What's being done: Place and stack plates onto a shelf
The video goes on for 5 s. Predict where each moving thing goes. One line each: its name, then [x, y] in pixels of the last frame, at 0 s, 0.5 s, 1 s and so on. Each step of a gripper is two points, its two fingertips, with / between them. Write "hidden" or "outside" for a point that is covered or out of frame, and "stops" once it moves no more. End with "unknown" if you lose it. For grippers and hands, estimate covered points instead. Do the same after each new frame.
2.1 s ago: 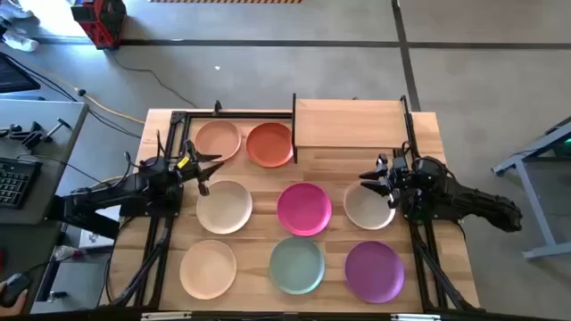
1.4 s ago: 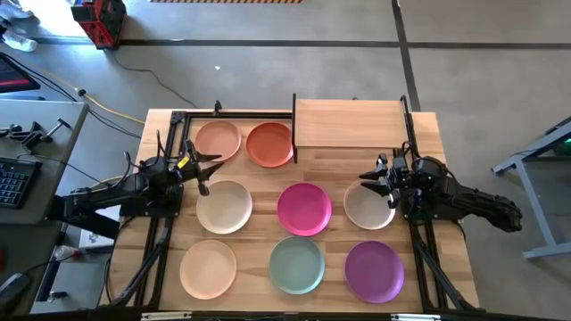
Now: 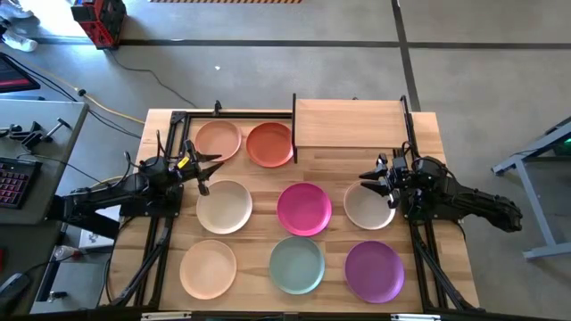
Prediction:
robot's left gripper: [222, 157]/[224, 163] [222, 157]/[224, 163] [222, 157]/[224, 163] [222, 157]/[224, 163] [222, 157]/[224, 163] [222, 158]/[224, 163] [221, 156]/[223, 160] [212, 145]/[213, 150] [214, 141]/[216, 146] [224, 151]/[226, 155] [224, 151]/[226, 156]
robot's right gripper: [361, 183]/[359, 177] [361, 183]/[359, 177] [361, 183]/[359, 177] [361, 183]/[359, 177] [361, 183]/[359, 177] [361, 182]/[359, 177] [364, 174]/[362, 169] [368, 165]/[367, 160] [357, 163]/[359, 161] [346, 186]/[350, 185] [344, 205]/[349, 203]

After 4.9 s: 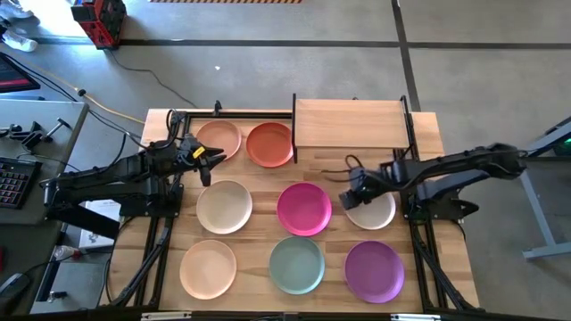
white plate: [369, 205] [369, 205] [369, 205] [369, 205] [363, 199] [366, 189] [367, 160] [369, 142] [371, 128] [374, 121] [380, 119]
robot's right gripper: [344, 203]/[349, 202] [345, 215]/[350, 213] [346, 219]/[351, 216] [347, 219]/[347, 219] [346, 212]/[346, 212] [350, 201]/[350, 201] [357, 178]/[357, 178] [360, 146]/[360, 146] [363, 139]/[363, 139] stops

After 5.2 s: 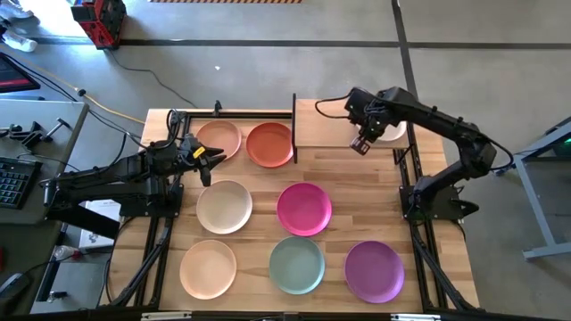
robot's left gripper: [224, 151]/[226, 156] [224, 151]/[226, 156] [224, 151]/[226, 156] [221, 144]/[224, 149] [220, 140]/[223, 144] [218, 145]/[222, 148] [221, 151]/[224, 154] [225, 154]/[229, 157] stops
robot's right gripper: [367, 137]/[367, 137] [365, 137]/[365, 137] [363, 138]/[365, 135] [351, 138]/[353, 135] [335, 150]/[337, 147] [330, 150]/[332, 146] stops

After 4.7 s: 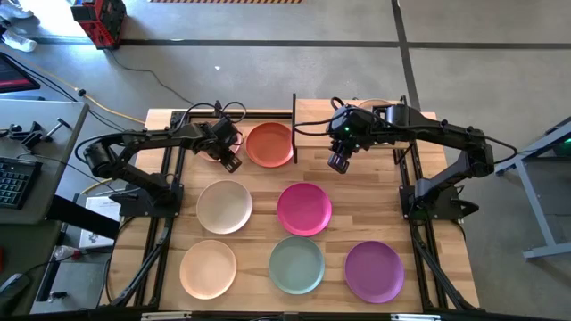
salmon pink plate: [219, 142] [221, 141] [222, 141] [220, 142] [217, 146] [230, 147] [243, 146] [254, 145] [263, 143] stops
robot's left gripper: [228, 155]/[231, 159] [227, 158]/[231, 161] [230, 158]/[231, 159] [228, 159]/[228, 160] [224, 166]/[224, 166] [228, 172]/[228, 173] [240, 170]/[240, 170] [243, 170]/[242, 170] [250, 166]/[250, 166] [255, 163]/[255, 163] [256, 163]/[255, 164]
robot's right gripper: [330, 149]/[332, 145] [330, 149]/[332, 145] [330, 149]/[332, 145] [330, 149]/[332, 145] [328, 149]/[330, 146] [321, 149]/[325, 143] [303, 146]/[308, 140] [285, 138]/[290, 133] [286, 135]/[291, 129] [290, 136]/[295, 131] [293, 134]/[293, 133]

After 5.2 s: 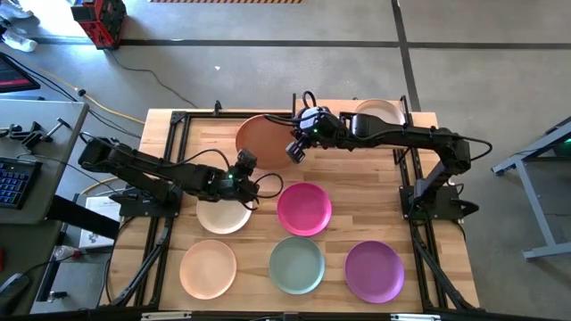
salmon pink plate: [265, 142] [265, 142] [267, 146] [269, 147] [284, 140] [307, 129] [329, 118] [345, 116] [362, 114] [376, 113] [383, 111]
robot's left gripper: [256, 163]/[255, 164] [256, 163]/[256, 164] [257, 164]/[256, 168] [258, 164]/[257, 170] [259, 169]/[258, 175] stops
robot's right gripper: [293, 133]/[293, 133] [293, 133]/[293, 133] [293, 133]/[293, 133] [294, 134]/[294, 134] [298, 131]/[298, 131] [322, 116]/[322, 116] [353, 106]/[353, 106] [374, 113]/[374, 113] [392, 113]/[392, 113] [399, 118]/[399, 118] [407, 119]/[407, 119]

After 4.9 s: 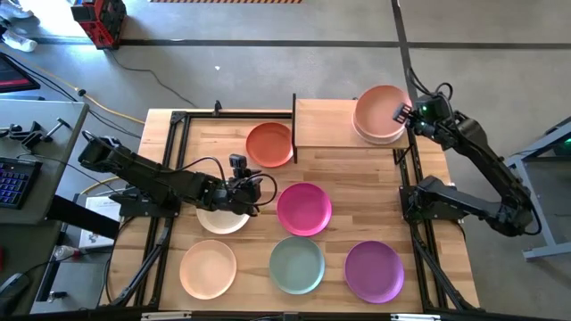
robot's left gripper: [261, 171]/[262, 178] [261, 171]/[262, 178] [261, 170]/[262, 177] [260, 163]/[261, 170] [260, 162]/[261, 169] [260, 163]/[262, 170] [260, 163]/[262, 170] [260, 163]/[262, 170] [260, 163]/[262, 170] [260, 163]/[262, 170] [245, 176]/[247, 183]
robot's right gripper: [408, 119]/[408, 119] [407, 120]/[407, 120] [405, 123]/[405, 123] [405, 123]/[405, 123] [403, 121]/[407, 124] [388, 131]/[392, 132] [389, 134]/[392, 135] [390, 136]/[393, 136] [389, 137]/[392, 138] [386, 132]/[389, 133] [361, 144]/[363, 143]

